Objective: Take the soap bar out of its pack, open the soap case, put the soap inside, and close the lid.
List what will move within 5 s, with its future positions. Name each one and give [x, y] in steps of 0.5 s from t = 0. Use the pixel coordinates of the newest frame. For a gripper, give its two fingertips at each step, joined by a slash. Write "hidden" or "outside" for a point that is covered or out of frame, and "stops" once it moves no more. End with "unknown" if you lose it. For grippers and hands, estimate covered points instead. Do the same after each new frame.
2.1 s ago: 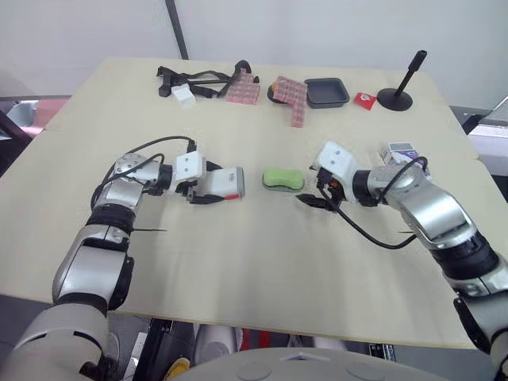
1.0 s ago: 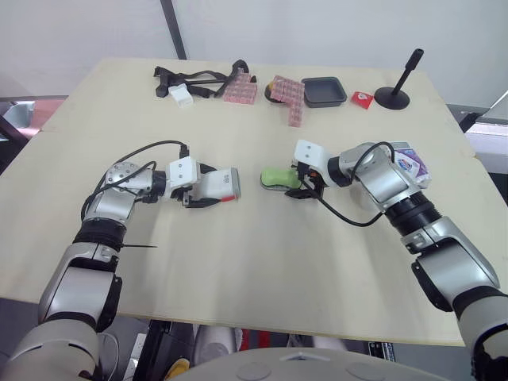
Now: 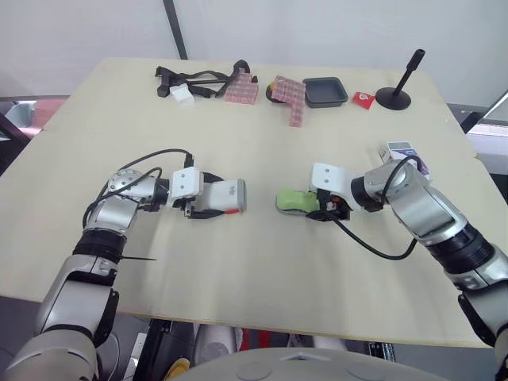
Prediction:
green soap bar on grey tray: [298, 202] [290, 203] [282, 203] [273, 202] [261, 201] [264, 199] [264, 198] [260, 194] stops
white soap case with red tab: [223, 197] [235, 200] [247, 202] [256, 202] [253, 202] [256, 200] [257, 199] [253, 194] stops
left gripper: [225, 213]/[226, 182] [237, 216]/[239, 184] [249, 218]/[251, 187] [257, 218]/[259, 187] [254, 217]/[256, 187] [256, 216]/[258, 185] [257, 215]/[259, 184] [253, 211]/[254, 179] [250, 208]/[249, 175] stops
right gripper: [305, 215]/[310, 193] [298, 216]/[303, 193] [291, 217]/[294, 194] [286, 217]/[289, 191] [302, 215]/[305, 188] [295, 206]/[297, 199] [287, 201]/[288, 198] [297, 200]/[303, 185] [296, 193]/[302, 183] [282, 187]/[287, 191] [271, 194]/[277, 198]

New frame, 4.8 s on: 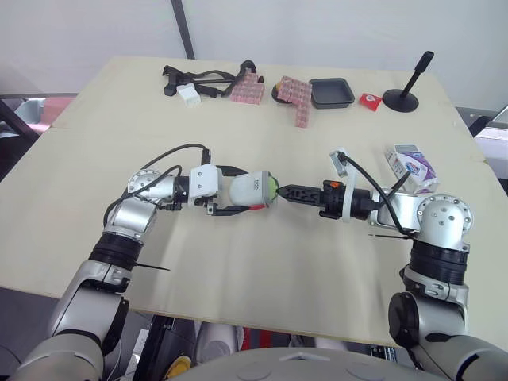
green soap bar on grey tray: [258, 189] [263, 192] [270, 194] [271, 194] [273, 193] [286, 188] [300, 184] hidden hidden hidden hidden
white soap case with red tab: [250, 190] [254, 194] [260, 196] [262, 197] [263, 194] [275, 190] [291, 184] [286, 186] [280, 187] stops
left gripper: [250, 208]/[250, 174] [254, 213]/[255, 177] [260, 215]/[261, 179] [261, 216]/[263, 178] [258, 214]/[259, 177] [248, 209]/[246, 172] [256, 191]/[249, 156] [266, 196]/[261, 160] [277, 201]/[273, 164] [279, 200]/[276, 167] [279, 198]/[276, 170]
right gripper: [276, 190]/[282, 195] [264, 198]/[271, 203] [257, 203]/[264, 207] [254, 201]/[262, 206] [256, 199]/[264, 204] [270, 196]/[275, 196] [291, 198]/[294, 178] [286, 197]/[289, 178] [281, 197]/[284, 178] stops

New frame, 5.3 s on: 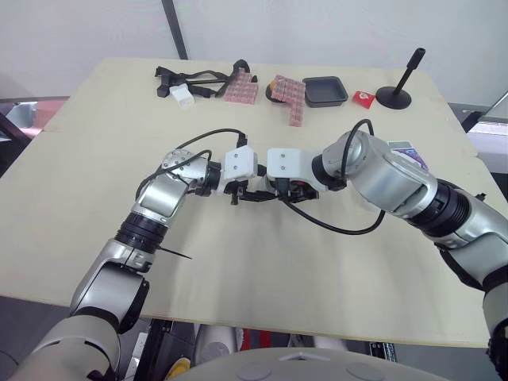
green soap bar on grey tray: hidden [276, 178] [267, 180] [264, 188] [268, 198] [268, 199] [268, 199] [272, 197] [284, 201] [289, 204] hidden
white soap case with red tab: [277, 184] [277, 184] [267, 184] [263, 192] [267, 202] [267, 203] [267, 203] [271, 201] [284, 205] [288, 208] [289, 205]
white soap case lid: [372, 198] [372, 198] [372, 198] [372, 198] [372, 198] [378, 196] [373, 185] [323, 168] [299, 180] [291, 190] [290, 194]
left gripper: [279, 196]/[276, 172] [279, 194]/[276, 171] [268, 195]/[263, 172] [264, 203]/[257, 180] [268, 214]/[261, 190] [268, 214]/[261, 191] [268, 214]/[261, 190] [272, 212]/[266, 188] [284, 216]/[278, 191] [289, 218]/[284, 193] [290, 216]/[284, 190]
right gripper: [278, 196]/[280, 175] [279, 201]/[282, 170] [302, 195]/[308, 165] [338, 193]/[347, 165] [366, 197]/[376, 167] [369, 199]/[376, 172] [360, 192]/[371, 170] [316, 183]/[327, 156] [299, 194]/[305, 165] [294, 203]/[297, 175] [294, 207]/[297, 180]

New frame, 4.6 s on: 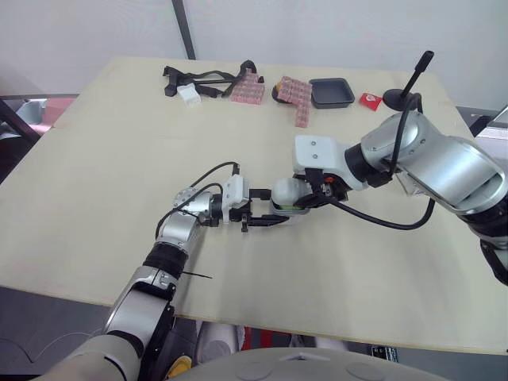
right gripper: [293, 205]/[296, 177] [294, 207]/[297, 180] [293, 206]/[296, 180] [293, 220]/[295, 174] [309, 215]/[310, 171] [304, 206]/[305, 178] [300, 197]/[301, 184] [294, 195]/[295, 192] [291, 196]/[291, 193] [289, 191]/[290, 188] [302, 195]/[303, 191]

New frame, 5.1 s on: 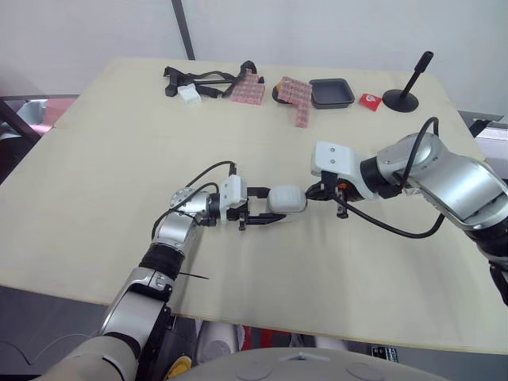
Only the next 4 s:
white soap case lid: [287, 198] [286, 198] [285, 198] [284, 197] [284, 192] [287, 183] [289, 174] [286, 174] [282, 177]
left gripper: [287, 216]/[281, 191] [286, 215]/[280, 191] [285, 214]/[279, 191] [284, 214]/[278, 190] [285, 210]/[280, 190] [289, 202]/[284, 192] [293, 193]/[289, 194] [282, 178]/[278, 181] [267, 162]/[263, 165]
right gripper: [305, 195]/[306, 192] [314, 174]/[314, 171] [303, 179]/[304, 177] [293, 184]/[294, 182] [292, 187]/[296, 180] [304, 187]/[316, 168] [317, 187]/[336, 156] [320, 187]/[343, 157] [322, 187]/[346, 160]

